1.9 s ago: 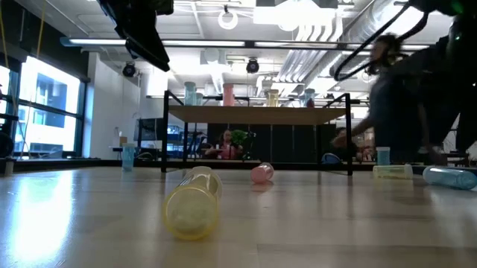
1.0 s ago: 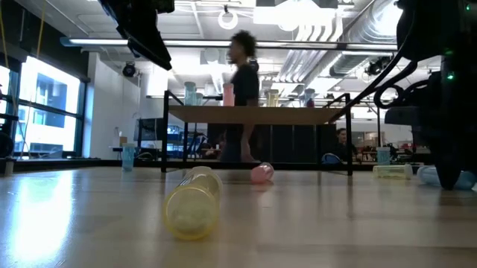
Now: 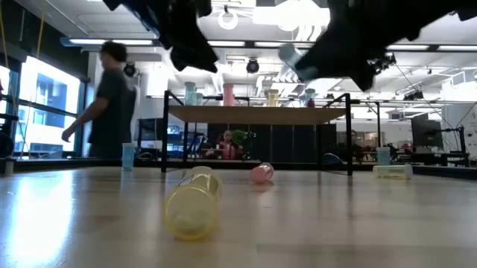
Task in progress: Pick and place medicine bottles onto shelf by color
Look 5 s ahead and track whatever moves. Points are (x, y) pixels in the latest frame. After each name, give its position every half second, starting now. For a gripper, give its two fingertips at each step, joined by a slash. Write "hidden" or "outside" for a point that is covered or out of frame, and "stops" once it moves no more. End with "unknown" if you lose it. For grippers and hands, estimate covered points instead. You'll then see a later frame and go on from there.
blue medicine bottle: (297, 62) hidden hidden hidden hidden hidden hidden hidden (257, 42) (256, 43) (259, 38)
robot's left gripper: (217, 71)/(216, 62) (250, 21)/(249, 6) outside outside outside outside outside (273, 12)/(274, 6) (262, 46)/(263, 41) (262, 47)/(263, 42) (264, 41)/(265, 37)
robot's right gripper: (297, 71)/(299, 78) (283, 8)/(283, 16) outside/(273, 3) outside outside outside outside outside/(278, 10) outside outside/(266, 13) (257, 13)/(257, 25)

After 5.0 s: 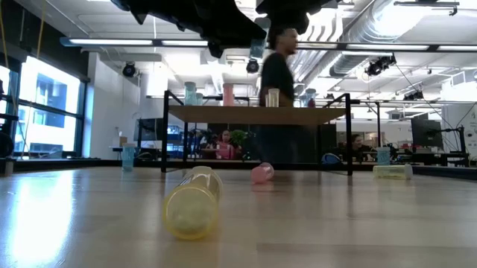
blue medicine bottle: (259, 38) (261, 36) (261, 37) (262, 38) (283, 27) (311, 12) (333, 35) (325, 74) (318, 90) (316, 94) (315, 95)
robot's left gripper: (264, 41)/(265, 37) (266, 37)/(267, 33) (265, 38)/(266, 34) (264, 42)/(266, 36) (258, 45)/(261, 38) (242, 31)/(244, 24) (223, 12)/(224, 3) (218, 10)/(218, 0) (217, 13)/(217, 3) stops
robot's right gripper: (257, 13)/(257, 25) (257, 16)/(258, 26) (257, 20)/(257, 27) (258, 22)/(258, 29) (270, 10)/(270, 17) outside/(307, 5) (330, 27)/(333, 30) (319, 70)/(323, 73) (310, 83)/(315, 85) (309, 88)/(313, 90) (306, 90)/(310, 91)

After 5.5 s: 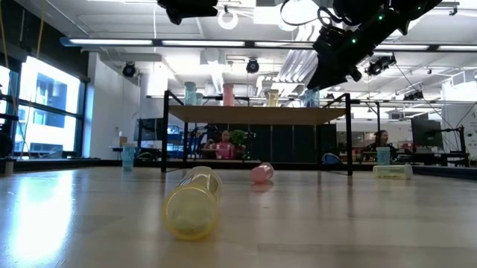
robot's left gripper: (217, 13)/(217, 5) (217, 13)/(217, 5) (217, 13)/(217, 5) (217, 13)/(217, 5) (217, 13)/(217, 5) (216, 17)/(216, 8) (199, 50)/(201, 44) (159, 100)/(164, 97) (123, 131)/(130, 132) (103, 151)/(111, 153) (136, 133)/(141, 127)
robot's right gripper: (307, 89)/(312, 90) (308, 89)/(312, 91) (308, 89)/(312, 91) (308, 89)/(313, 92) (307, 89)/(314, 92) (306, 77)/(313, 81) (303, 51)/(309, 55) (303, 41)/(308, 46) stops

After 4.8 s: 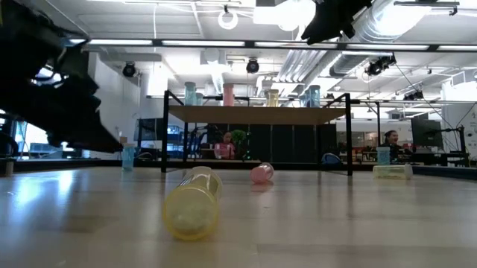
pink medicine bottle: (262, 173) (262, 173) (262, 173) (262, 173) (261, 173) (260, 173) (259, 173) (259, 173) (260, 173) (269, 128) (289, 72)
robot's left gripper: (115, 150)/(122, 149) (172, 83)/(179, 71) (202, 83)/(212, 74) (238, 106)/(251, 98) (249, 141)/(265, 136) (252, 147)/(268, 143) (252, 173)/(269, 171) (248, 184)/(260, 187) (248, 188)/(252, 190) (261, 138)/(265, 138) (285, 78)/(288, 75)
robot's right gripper: (301, 39)/(306, 44) (304, 44)/(309, 48) (307, 46)/(312, 51) (309, 49)/(315, 54) (307, 45)/(313, 51) (305, 38)/(310, 45) (305, 36)/(309, 43) (305, 35)/(309, 43) (305, 35)/(309, 43) (305, 28)/(307, 37) (305, 21)/(305, 33)

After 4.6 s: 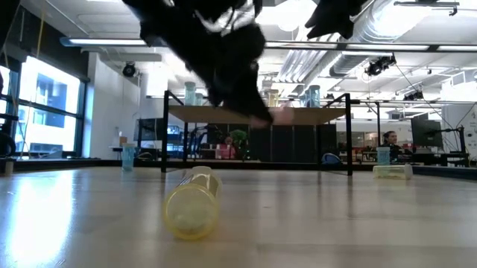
pink medicine bottle: (271, 117) (293, 60) (299, 38) (303, 18) (303, 13) (303, 14) (302, 16) (294, 26) (282, 38) (261, 49) (244, 66)
robot's left gripper: (267, 122)/(270, 122) (290, 70)/(293, 66) (298, 47)/(301, 43) (303, 24)/(306, 20) (302, 19)/(306, 15) (302, 20)/(305, 16) (298, 31)/(305, 25) (269, 51)/(276, 45) (227, 71)/(230, 66) (205, 101)/(208, 98) (197, 114)/(200, 111)
robot's right gripper: (305, 28)/(307, 37) (305, 12)/(303, 25) outside/(302, 8) (312, 0)/(305, 14) outside/(303, 12) (306, 4)/(304, 11) (306, 4)/(303, 12) (302, 13)/(301, 19) (284, 29)/(285, 34) (261, 41)/(262, 46) (243, 57)/(244, 61)

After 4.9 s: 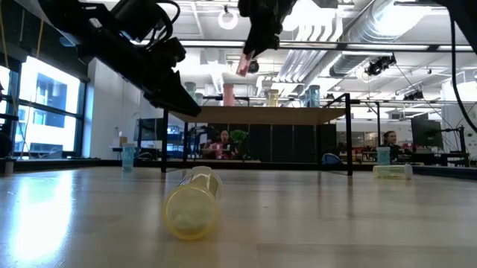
pink medicine bottle: (246, 62) (234, 84) (230, 92) (229, 95) stops
robot's right gripper: (246, 54)/(247, 57) (233, 74)/(235, 77) (230, 85)/(232, 88) (229, 86)/(231, 89) (230, 87)/(231, 89) (229, 87)/(231, 91) (230, 83)/(233, 87) (243, 68)/(246, 73) (278, 59)/(279, 64) (323, 63)/(326, 68) (364, 102)/(371, 107)

